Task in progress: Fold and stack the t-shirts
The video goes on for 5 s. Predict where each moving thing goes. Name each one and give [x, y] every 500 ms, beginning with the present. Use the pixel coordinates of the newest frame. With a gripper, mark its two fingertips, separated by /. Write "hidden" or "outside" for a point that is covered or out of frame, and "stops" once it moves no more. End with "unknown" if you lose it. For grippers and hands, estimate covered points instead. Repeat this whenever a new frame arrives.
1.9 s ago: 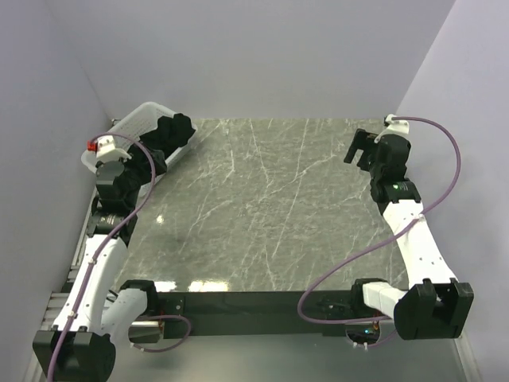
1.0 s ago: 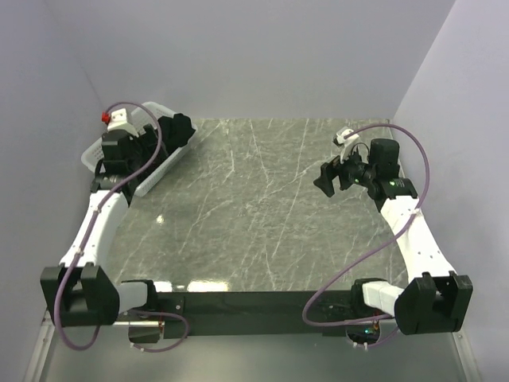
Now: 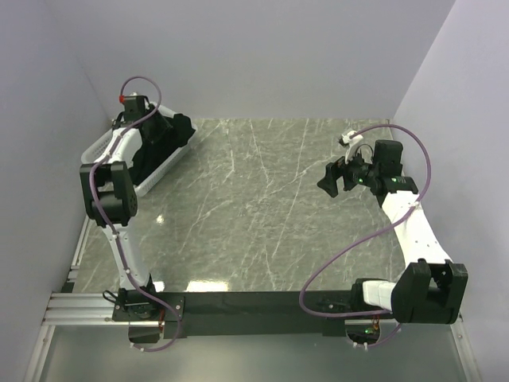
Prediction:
black t-shirt: [157, 149] [158, 146] [170, 113] [195, 77] [221, 87] [256, 125] [267, 179] [257, 197] stops
robot's left gripper: [165, 135]/[173, 128] [171, 120]/[171, 120] [179, 57]/[179, 57] [206, 15]/[206, 15] outside outside [248, 123]/[248, 123] [195, 153]/[221, 149] [175, 179]/[200, 171] [178, 207]/[199, 194] [181, 209]/[199, 196]
robot's right gripper: [318, 183]/[336, 170] [319, 182]/[336, 170] [318, 182]/[336, 170] [321, 181]/[338, 168] [323, 178]/[341, 166] [336, 171]/[357, 161] [336, 171]/[357, 161] [323, 189]/[338, 172] [303, 212]/[313, 194] [293, 211]/[306, 206] [290, 208]/[300, 205]

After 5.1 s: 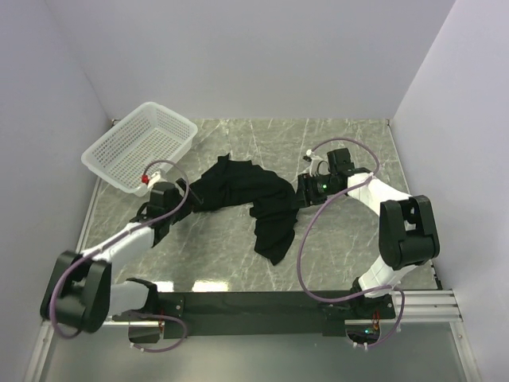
black t-shirt: [254, 199] [254, 199] [265, 194] [275, 181] [277, 172] [269, 176] [254, 191] [260, 211] [262, 218] stops
robot's left gripper: [185, 209]/[201, 197] [198, 196]/[200, 195] [193, 166]/[193, 166] [191, 145]/[191, 145] [190, 141]/[190, 141] [185, 133]/[185, 133] [178, 160]/[178, 160] [194, 219]/[200, 216] [179, 233]/[194, 219] [179, 221]/[194, 211] [193, 212]/[193, 212]
robot's right gripper: [290, 207]/[298, 205] [294, 202]/[294, 202] [318, 174]/[318, 174] [338, 154]/[338, 154] [343, 141]/[343, 141] [341, 141]/[341, 141] [337, 184]/[337, 184] [340, 234]/[340, 233] [334, 225]/[338, 213] [326, 208]/[332, 200] [327, 203]/[335, 196]

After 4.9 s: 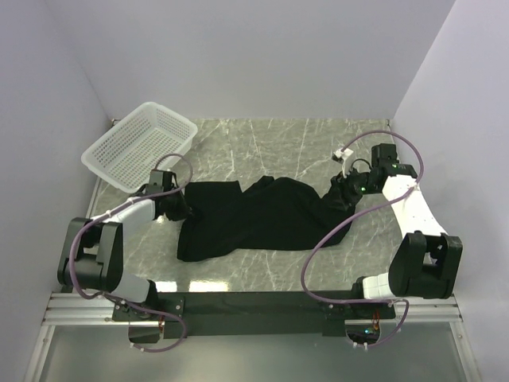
black t-shirt: [262, 218] [262, 218] [265, 218] [268, 219] [268, 219] [261, 216] [252, 190] [263, 221] [270, 229] stops
robot's left gripper: [191, 215]/[193, 213] [186, 184]/[186, 184] [179, 202]/[179, 202] [178, 211]/[178, 211] [175, 197]/[175, 197] [175, 187]/[175, 187] [153, 155]/[153, 155] [171, 213]/[171, 213] [173, 250]/[184, 241] [173, 222]/[186, 210] [203, 192]/[219, 185]
robot's right gripper: [327, 205]/[334, 197] [332, 198]/[339, 190] [336, 197]/[344, 190] [338, 186]/[348, 183] [334, 182]/[341, 180] [337, 179]/[337, 179] [354, 155]/[354, 155] [367, 225]/[367, 225] [378, 242]/[383, 236] [345, 217]/[352, 208] [327, 190]/[335, 185]

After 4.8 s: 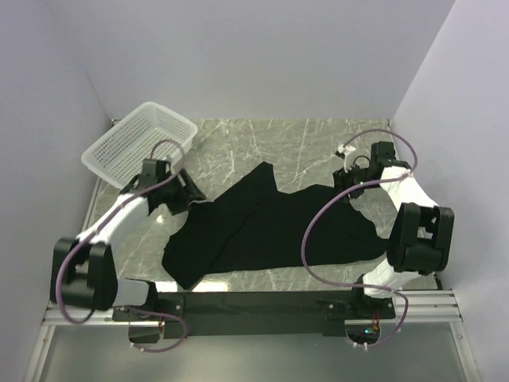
black t-shirt: [270, 229] [270, 229] [270, 229] [270, 227] [251, 201] [245, 193] [246, 192] [246, 192] [246, 192] [242, 192] [253, 197]
robot's left gripper: [191, 207]/[205, 197] [229, 180]/[242, 179] [239, 182]/[241, 182] [239, 179]/[239, 179] [233, 136]/[233, 136] [225, 125]/[235, 124] [196, 123]/[214, 121] [171, 167]/[190, 160] [168, 173]/[186, 166] [167, 177]/[186, 170] [174, 191]/[191, 184]
robot's right gripper: [331, 199]/[339, 193] [325, 188]/[333, 183] [325, 188]/[334, 184] [328, 188]/[337, 184] [329, 187]/[337, 183] [323, 177]/[333, 172] [308, 149]/[320, 145] [308, 157]/[316, 155] [313, 159]/[313, 159] [331, 176]/[331, 176] [342, 249]/[342, 249]

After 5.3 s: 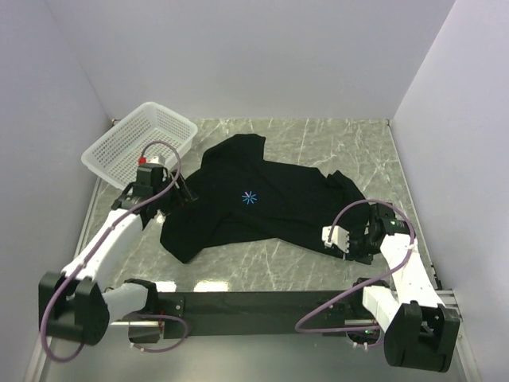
black t-shirt: [263, 201] [263, 201] [263, 201] [263, 203] [260, 209] stops
robot's left gripper: [181, 205]/[196, 196] [186, 209]/[202, 202] [182, 204]/[199, 200] [192, 208]/[192, 208] [190, 219]/[191, 219] [184, 240]/[200, 233] [189, 225]/[205, 222] [187, 222]/[201, 221] [191, 221]/[197, 221] [196, 231]/[196, 231] [212, 192]/[213, 192]
robot's right gripper: [349, 258]/[349, 258] [350, 255]/[350, 255] [350, 254]/[350, 254] [350, 253]/[350, 253] [352, 232]/[352, 232] [352, 235]/[352, 235] [351, 237]/[351, 237] [351, 237]/[351, 237] [350, 236]/[350, 236] [354, 230]/[354, 230] [362, 209]/[362, 209]

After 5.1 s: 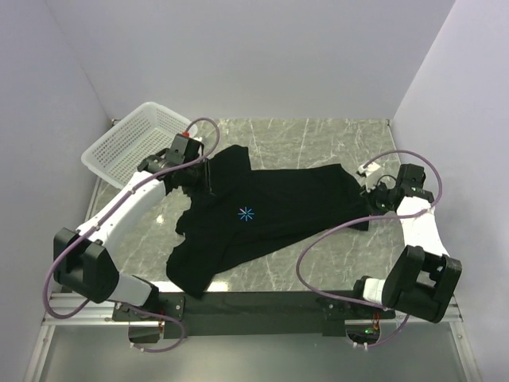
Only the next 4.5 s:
black t-shirt: [257, 211] [266, 209] [275, 208] stops
robot's left gripper: [207, 194]/[214, 193] [190, 239]/[206, 233] [209, 259]/[223, 254] [218, 264]/[218, 264] [232, 213]/[232, 213] [232, 181]/[232, 181] [216, 187]/[230, 187] [202, 230]/[217, 228] [206, 235]/[216, 234] [207, 236]/[209, 236]
robot's right gripper: [363, 208]/[363, 208] [387, 193]/[387, 193] [385, 198]/[385, 198] [383, 198]/[383, 198] [384, 197]/[384, 197] [385, 198]/[385, 198] [383, 198]/[383, 198] [379, 199]/[379, 199] stops

